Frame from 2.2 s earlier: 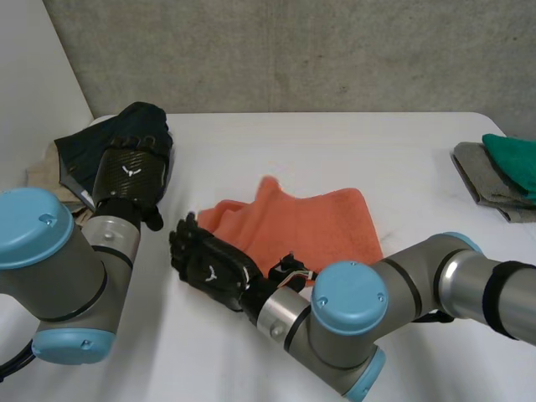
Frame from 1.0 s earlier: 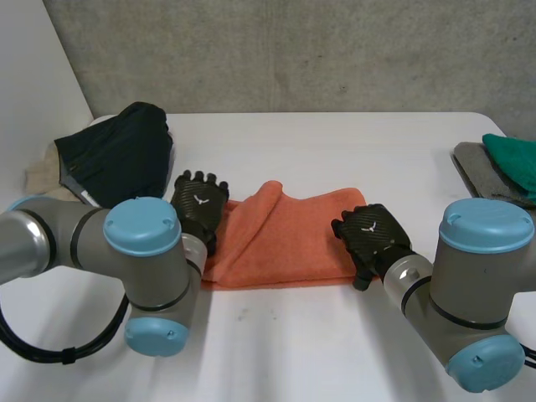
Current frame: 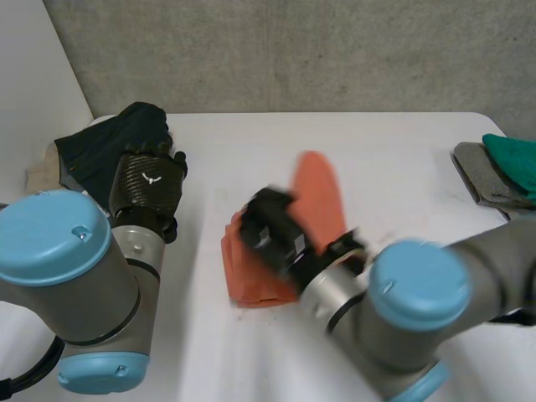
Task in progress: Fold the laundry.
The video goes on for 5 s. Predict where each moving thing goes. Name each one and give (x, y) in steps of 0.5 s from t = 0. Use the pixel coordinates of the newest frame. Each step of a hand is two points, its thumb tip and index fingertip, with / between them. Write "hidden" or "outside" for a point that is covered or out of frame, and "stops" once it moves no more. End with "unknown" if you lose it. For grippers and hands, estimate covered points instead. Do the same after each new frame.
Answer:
orange towel: (286, 240) (279, 251) (279, 253) (277, 251) (272, 243) (288, 240) (287, 239) (289, 233) (319, 204) (448, 90) (505, 137)
left robot hand: (170, 239)/(181, 155) (255, 216)/(266, 130) (239, 283)/(250, 214) (260, 233)/(311, 145) (262, 238)/(313, 151) (260, 234)/(311, 147) (260, 235)/(310, 148) (259, 235)/(309, 149) (257, 233)/(307, 146) (252, 228)/(301, 141) (252, 230)/(301, 144)
right robot hand: (255, 242)/(243, 222) (315, 237)/(297, 156) (312, 279)/(296, 216) (311, 310)/(275, 239) (293, 263)/(276, 229) (312, 238)/(296, 210) (315, 269)/(289, 220) (316, 270)/(289, 220) (336, 210)/(319, 183) (469, 81)/(456, 55) outside

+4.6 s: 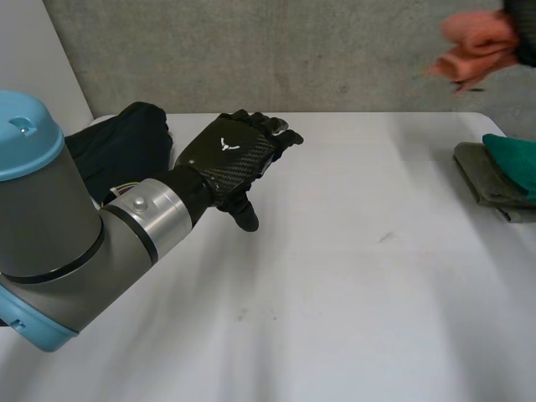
orange towel: (486, 49) (510, 159) stops
dark navy shorts: (120, 163) (120, 163) (120, 163) (120, 163) (120, 162) (118, 158) (217, 203) (271, 243) (279, 250) (279, 250) (275, 248)
left robot hand: (252, 228)/(301, 141) (252, 231)/(301, 145) (253, 231)/(301, 145) (212, 187)/(245, 98) (170, 154)/(188, 73) (125, 168)/(133, 135) (250, 207)/(292, 139) (215, 187)/(243, 105) (222, 195)/(242, 145) (233, 184)/(251, 160) (230, 169)/(243, 153)
right robot hand: (515, 50)/(503, 23) outside outside outside (458, 126)/(444, 30) (397, 254)/(364, 179) (423, 251)/(405, 178) (399, 271)/(375, 195) (368, 283)/(347, 219) (365, 267)/(339, 216) (301, 283)/(308, 227)

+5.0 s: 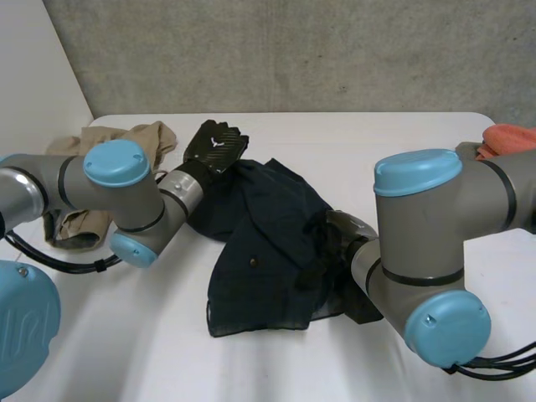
dark navy shorts: (275, 248) (298, 139) (268, 178) (270, 197) (268, 208) (283, 238) (291, 250) (295, 247) (309, 181) (317, 113) (294, 185)
left robot hand: (230, 169)/(243, 153) (180, 32)/(191, 26) (189, 111)/(201, 94) (220, 185)/(233, 156) (216, 186)/(231, 158) (204, 183)/(216, 156) (197, 179)/(209, 152) (188, 173)/(201, 147) (182, 98)/(193, 83) (185, 33)/(194, 28) (206, 172)/(217, 146)
right robot hand: (301, 283)/(308, 227) (377, 75)/(372, 46) (363, 117)/(352, 74) (341, 190)/(308, 137) (347, 195)/(328, 169) (395, 224)/(362, 171) (356, 233)/(323, 177) (334, 197)/(314, 167) (383, 100)/(370, 90) (419, 39)/(410, 34) (372, 213)/(358, 181)

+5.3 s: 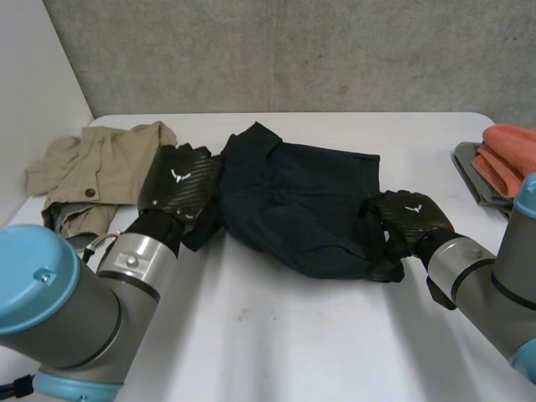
dark navy shorts: (295, 205) (291, 204) (297, 251) (306, 90) (297, 160) (295, 231) (293, 261) (291, 262) (293, 252) (306, 267) (304, 264)
left robot hand: (210, 193)/(221, 168) (209, 173)/(219, 148) (191, 307)/(202, 282) (170, 0)/(180, 0) (215, 165)/(223, 144) (202, 294)/(211, 273) (188, 307)/(201, 250) (182, 326)/(201, 260) (192, 286)/(202, 262) (201, 262)/(211, 241) (205, 239)/(215, 218)
right robot hand: (375, 273)/(362, 213) (368, 268)/(352, 240) (405, 303)/(394, 283) (442, 0)/(432, 0) (379, 155)/(369, 138) (387, 289)/(374, 269) (391, 292)/(379, 272) (391, 290)/(378, 269) (399, 285)/(386, 265) (394, 278)/(382, 259) (389, 312)/(374, 284)

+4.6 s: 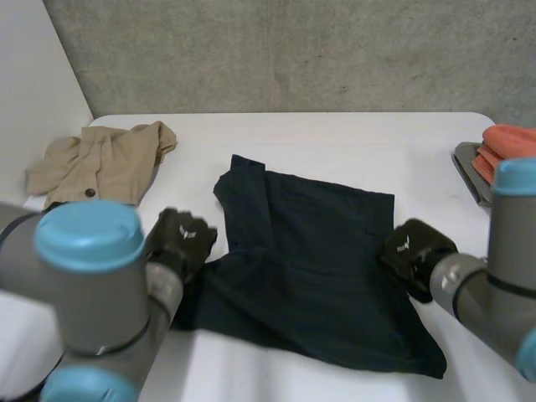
dark navy shorts: (308, 270) (302, 262) (297, 252) (291, 236) (285, 221) (284, 239) (286, 280) stops
left robot hand: (203, 257)/(213, 237) (206, 234)/(216, 213) (207, 226)/(216, 205) (204, 240)/(213, 220) (201, 255)/(210, 234) (197, 262)/(216, 217) (192, 264)/(228, 177) (244, 198)/(265, 156) (240, 194)/(253, 170) (247, 208)/(266, 165) (247, 201)/(261, 178)
right robot hand: (393, 277)/(381, 258) (389, 321)/(373, 290) (383, 333)/(366, 298) (376, 297)/(361, 269) (370, 261)/(355, 240) (380, 278)/(367, 259) (403, 330)/(389, 309) (400, 331)/(385, 310) (398, 332)/(384, 312) (397, 335)/(382, 315) (397, 337)/(382, 317)

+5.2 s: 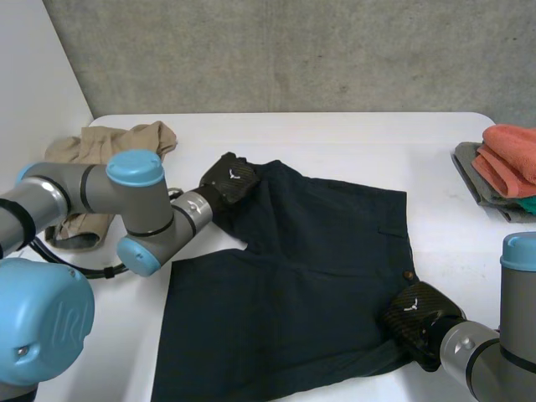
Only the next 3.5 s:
dark navy shorts: (286, 283) (286, 283) (286, 281) (287, 279) (289, 276) (291, 268) (299, 242) (307, 216)
left robot hand: (246, 199)/(259, 178) (251, 210)/(266, 191) (224, 214)/(236, 195) (210, 254)/(221, 233) (205, 318)/(216, 295) (204, 351)/(217, 324) (222, 266)/(236, 224) (239, 180)/(255, 123)
right robot hand: (397, 338)/(382, 318) (397, 338)/(382, 318) (398, 338)/(383, 318) (400, 329)/(385, 307) (403, 314)/(389, 288) (404, 292)/(390, 261) (399, 242)/(384, 203) (394, 192)/(378, 145)

